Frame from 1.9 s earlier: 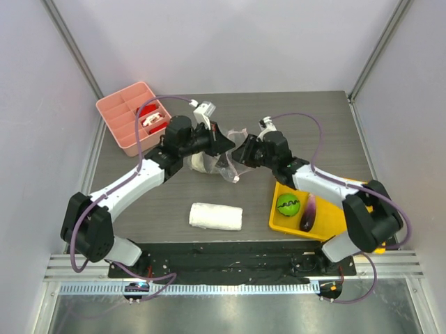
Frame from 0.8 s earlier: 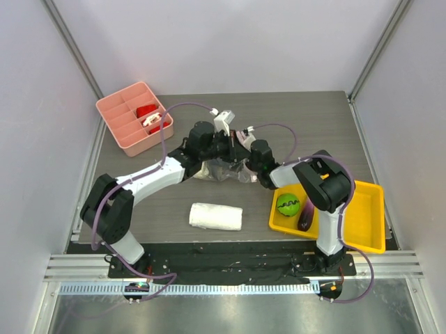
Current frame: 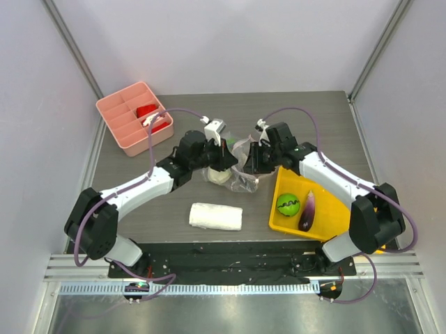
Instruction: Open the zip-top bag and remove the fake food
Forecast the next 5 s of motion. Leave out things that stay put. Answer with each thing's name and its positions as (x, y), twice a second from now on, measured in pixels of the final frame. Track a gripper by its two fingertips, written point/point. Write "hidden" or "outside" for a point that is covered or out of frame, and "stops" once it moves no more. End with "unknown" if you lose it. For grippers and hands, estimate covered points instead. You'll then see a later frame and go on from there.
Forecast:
clear zip-top bag: (233, 164) (242, 159) (248, 158) (241, 146) (239, 145) (243, 150) (249, 157) (252, 159) (251, 159) (251, 159) (249, 155)
green and white toy cabbage: (222, 162) (229, 155) (238, 149) (239, 144) (238, 144) (240, 149) (244, 155) (248, 158) (245, 154) (244, 153) (242, 149)
gray toy fish: (242, 174) (249, 168) (255, 170) (273, 184) (321, 195) (343, 204) (346, 214) (348, 219) (347, 219) hidden hidden
small dark round toy fruit: hidden hidden hidden (227, 159) (237, 158) (246, 161) (253, 167) (258, 170) (257, 171) (256, 171) hidden
robot's left gripper: (237, 160)/(237, 160) (248, 169)/(248, 169) (239, 169)/(239, 169) (225, 131)/(225, 131) (227, 128)/(227, 128) (236, 133)/(236, 133) (252, 141)/(252, 141) (267, 145)/(267, 145) (263, 149)/(263, 149) (258, 156)/(258, 156) (254, 158)/(254, 158)
robot's right gripper: (244, 172)/(249, 172) (245, 160)/(250, 162) (251, 164)/(256, 165) (269, 194)/(275, 195) (330, 196)/(336, 202) (325, 193)/(348, 212) (280, 168)/(292, 171) (265, 158)/(266, 159) (252, 167)/(264, 172) (251, 172)/(270, 175) (254, 168)/(266, 169)

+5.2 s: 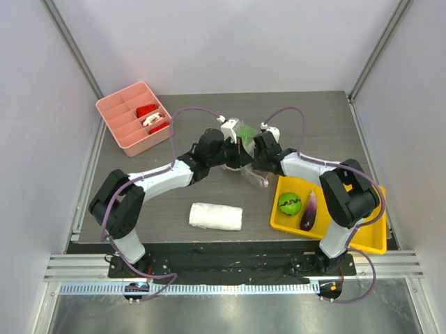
clear zip-top bag: (248, 153) (247, 153) (246, 153) (249, 155) (249, 155) (247, 152) (246, 149) (243, 150) (240, 152) (236, 148) (236, 150)
green and white toy cabbage: (241, 147) (242, 143) (243, 145) (244, 145) (243, 145) (240, 144) (237, 143) (232, 146) (226, 148) (221, 143) (222, 143)
robot's left gripper: (253, 159)/(253, 159) (243, 159)/(243, 159) (235, 156)/(235, 156) (248, 161)/(248, 161) (247, 159)/(247, 159) (248, 159)/(248, 159) (248, 160)/(248, 160) (253, 157)/(253, 157) (251, 160)/(251, 160) (248, 160)/(248, 160) (236, 159)/(236, 159)
robot's right gripper: (257, 164)/(261, 165) (257, 160)/(258, 160) (278, 162)/(278, 162) (250, 175)/(253, 175) (251, 163)/(258, 164) (253, 160)/(272, 161) (250, 151)/(263, 151) (248, 145)/(266, 148) (240, 148)/(257, 152) (241, 150)/(249, 151) (249, 142)/(260, 143)

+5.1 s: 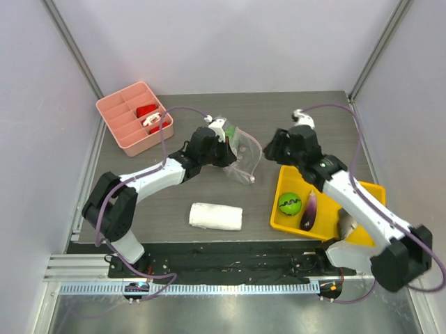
clear zip-top bag: (236, 150) (234, 153) (232, 155) (231, 160) (236, 161) (236, 161) (232, 161) (235, 156) (242, 147) (243, 146) (247, 148)
green and white toy cabbage: (223, 143) (223, 144) (221, 147) (219, 153) (220, 159) (220, 162) (218, 164) (222, 158) (229, 145) (228, 144) (232, 147)
robot's left gripper: (236, 158)/(236, 158) (238, 157)/(238, 157) (240, 158)/(240, 158) (242, 155)/(242, 155) (249, 152)/(254, 154) (210, 148)/(212, 147) (216, 155)/(218, 155) (195, 155)/(214, 152) (189, 171)/(198, 163) (200, 160)/(201, 151) (204, 151)/(204, 151)
robot's right gripper: (267, 150)/(279, 152) (304, 183)/(326, 197) (268, 166)/(284, 171) (237, 159)/(240, 160) (233, 159)/(238, 161) (227, 161)/(241, 166) (217, 167)/(230, 171) (227, 162)/(228, 162) (234, 150)/(234, 151) stops

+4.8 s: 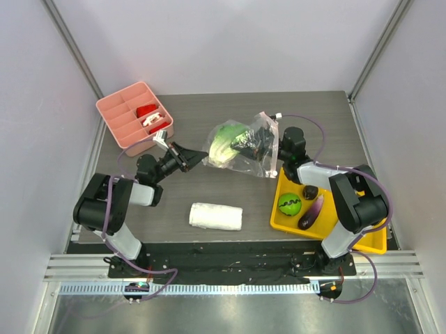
clear zip-top bag: (244, 145) (255, 154) (259, 145) (259, 138) (259, 140) (257, 143) (249, 147) (244, 153) (267, 153) (264, 149) (259, 147)
green and white toy cabbage: (227, 145) (242, 152) (245, 145) (243, 137) (242, 140) (242, 143) (245, 144) (251, 156) (276, 165) (267, 156) (261, 153)
robot's left gripper: (207, 153)/(207, 153) (196, 149)/(196, 149) (216, 162)/(229, 171) (208, 172)/(227, 187) (217, 154)/(230, 164) (228, 155)/(228, 155) (205, 146)/(205, 146) (194, 144)/(194, 144) (167, 142)/(167, 142) (211, 157)/(222, 164) (238, 175)/(248, 194)
robot's right gripper: (231, 147)/(232, 148) (246, 158)/(247, 159) (249, 149)/(250, 150) (248, 141)/(249, 142) (247, 143)/(247, 145) (246, 148)/(247, 149) (251, 151)/(252, 152) (260, 161)/(262, 162) (283, 169)/(284, 170) (272, 156)/(274, 157) (268, 153)/(270, 154)

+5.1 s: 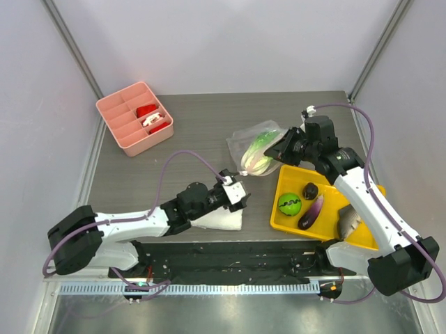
clear zip-top bag: (258, 147) (256, 152) (255, 155) (252, 158) (243, 163) (232, 170) (233, 172) (240, 172) (239, 168) (234, 167) (230, 162)
green and white toy cabbage: (259, 152) (259, 157) (259, 160) (260, 164) (258, 169) (256, 177) (258, 176) (264, 173) (263, 167) (258, 167) (255, 166)
robot's left gripper: (240, 173)/(250, 192) (238, 173)/(245, 184) (242, 174)/(248, 185) (248, 180)/(248, 180) (250, 183)/(250, 184) (254, 190)/(254, 190) (251, 193)/(251, 194) (239, 189)/(239, 189) (232, 186)/(242, 202) (231, 175)/(241, 186) (214, 161)/(214, 161)
robot's right gripper: (267, 153)/(269, 154) (266, 158)/(268, 159) (265, 159)/(266, 160) (265, 165)/(266, 166) (257, 175)/(269, 184) (259, 181)/(268, 192) (260, 181)/(260, 182) (269, 176)/(270, 176) (268, 168)/(268, 169) (265, 168)/(266, 169) (263, 168)/(263, 169)

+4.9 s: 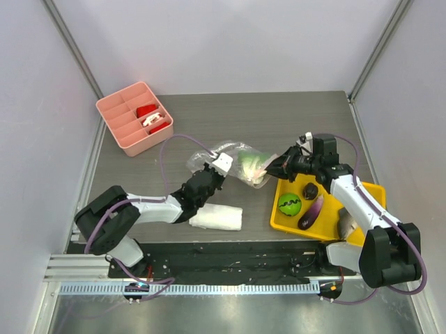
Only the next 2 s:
clear zip-top bag: (232, 164) (220, 156) (222, 154) (228, 145) (232, 145)
green and white toy cabbage: (254, 166) (263, 165) (306, 173) (328, 206) (329, 209)
robot's left gripper: (222, 164)/(222, 164) (204, 161)/(204, 161) (207, 156)/(207, 156) (209, 146)/(216, 148) (209, 139)/(230, 150)
robot's right gripper: (262, 169)/(262, 169) (271, 166)/(272, 166) (309, 178)/(310, 178) (325, 199)/(339, 207) (311, 181)/(337, 192)

